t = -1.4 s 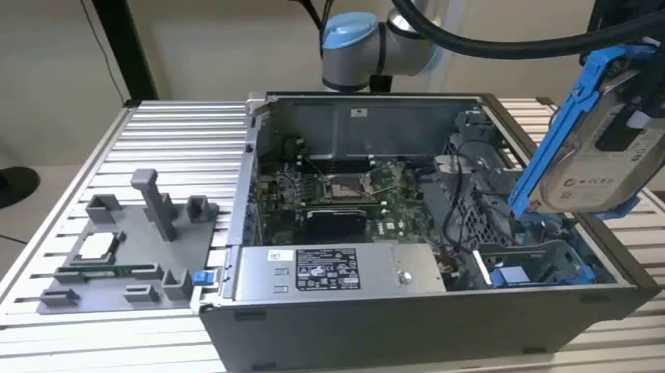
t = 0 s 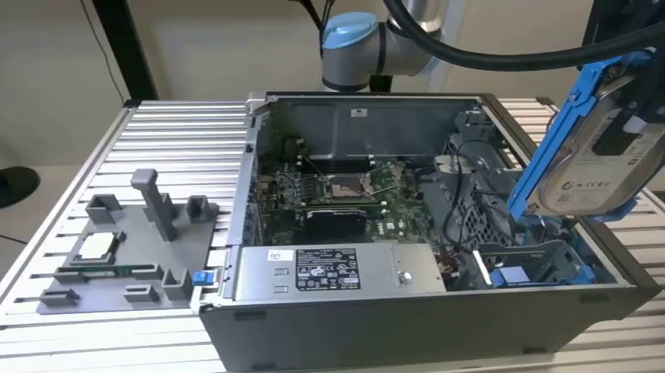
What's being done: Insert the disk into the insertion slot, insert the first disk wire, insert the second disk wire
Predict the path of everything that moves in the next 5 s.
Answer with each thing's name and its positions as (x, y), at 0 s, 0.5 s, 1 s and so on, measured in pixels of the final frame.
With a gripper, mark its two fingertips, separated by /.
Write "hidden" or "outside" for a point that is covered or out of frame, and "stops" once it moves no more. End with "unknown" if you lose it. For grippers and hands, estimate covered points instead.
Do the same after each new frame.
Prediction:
hard disk in blue caddy: (598, 140) (596, 144) (593, 149) (590, 153) (588, 158) (583, 164) (579, 170) (575, 176) (572, 180) (569, 184) (568, 185)
gripper: (594, 140)/(594, 140) (592, 144)/(592, 144) (590, 147)/(590, 147) (587, 151)/(587, 151) (584, 157)/(584, 157) (580, 164)/(580, 164) (576, 170)/(576, 170) (571, 176)/(571, 176) (567, 179)/(567, 179) stops

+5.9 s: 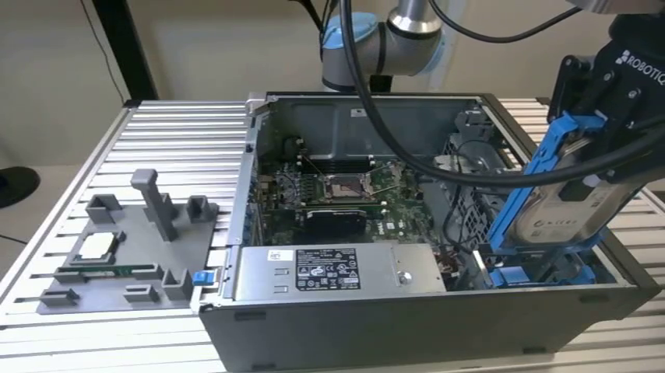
hard disk in blue caddy: (566, 188) (566, 188) (565, 189) (564, 190) (562, 194) (561, 198) (558, 202) (556, 205) stops
gripper: (563, 185)/(563, 185) (562, 187)/(562, 187) (561, 187)/(561, 187) (561, 187)/(561, 187) (557, 188)/(557, 188) (557, 195)/(557, 195) (554, 198)/(554, 198) stops

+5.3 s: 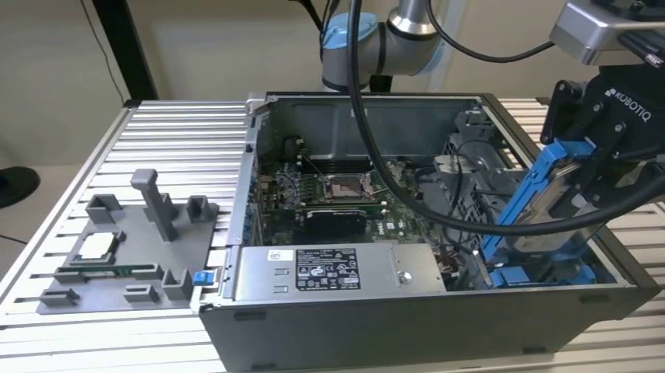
hard disk in blue caddy: (556, 208) (555, 210) (554, 213) (551, 216) (549, 219) (545, 224) (541, 229) (537, 234) (533, 239) (532, 240) (530, 244)
gripper: (553, 202)/(553, 202) (553, 204)/(553, 204) (551, 206)/(551, 206) (549, 208)/(549, 208) (547, 211)/(547, 211) (543, 217)/(543, 217) (539, 222)/(539, 222) (535, 228)/(535, 228) (531, 233)/(531, 233) stops

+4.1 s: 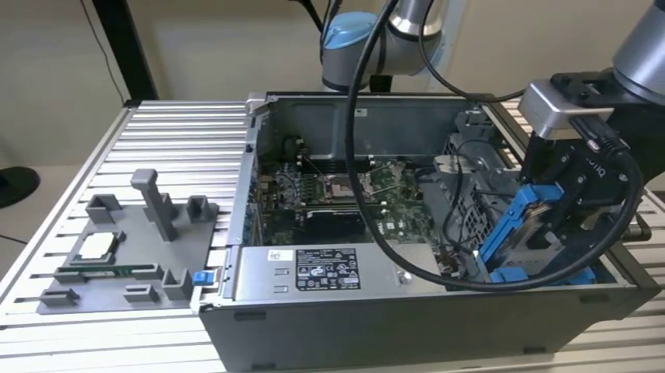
hard disk in blue caddy: (532, 240) (532, 240) (528, 247) (518, 265) (512, 276) stops
gripper: (531, 233)/(531, 233) (531, 234)/(531, 234) (525, 217)/(543, 246) (518, 196)/(559, 262) (520, 193)/(562, 259) (524, 186)/(567, 252) (527, 180)/(572, 246) (528, 178)/(574, 245) (528, 178)/(574, 244) (529, 177)/(574, 243) (537, 162)/(586, 229)

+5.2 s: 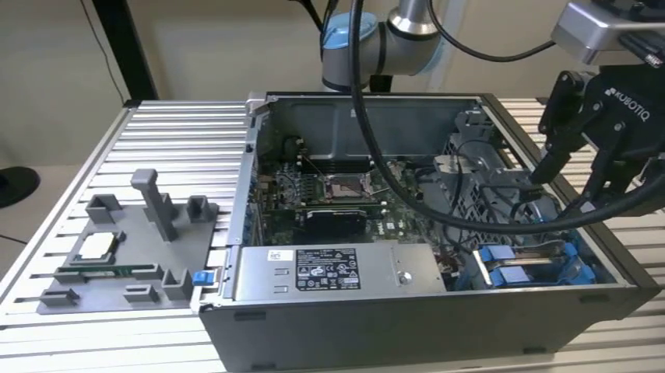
gripper: (537, 161)/(587, 228) (531, 159)/(577, 224) (521, 157)/(564, 219) (515, 156)/(556, 215) (513, 157)/(554, 215) (513, 158)/(554, 215) (512, 157)/(552, 214) (509, 155)/(549, 210) (509, 155)/(550, 210) (511, 158)/(554, 213) (512, 160)/(557, 215)

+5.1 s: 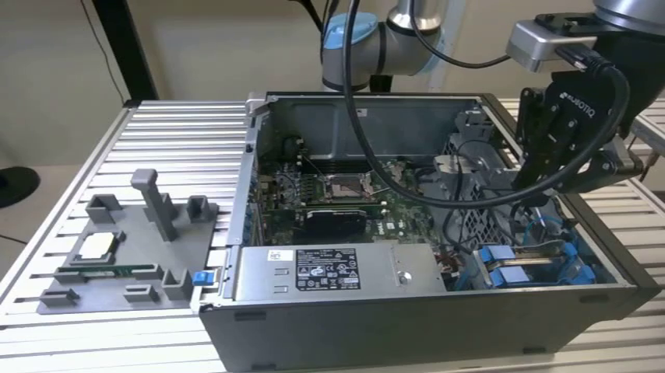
black disk wire with connector: (511, 192) (511, 192) (512, 192) (512, 193) (512, 197) (510, 201) (508, 203) stops
gripper: (513, 160)/(558, 215) (514, 160)/(560, 215) (521, 175)/(547, 205) (531, 195)/(531, 195) (534, 201)/(534, 201) (534, 209)/(534, 209) (531, 216)/(531, 216) (529, 222)/(529, 222) stops

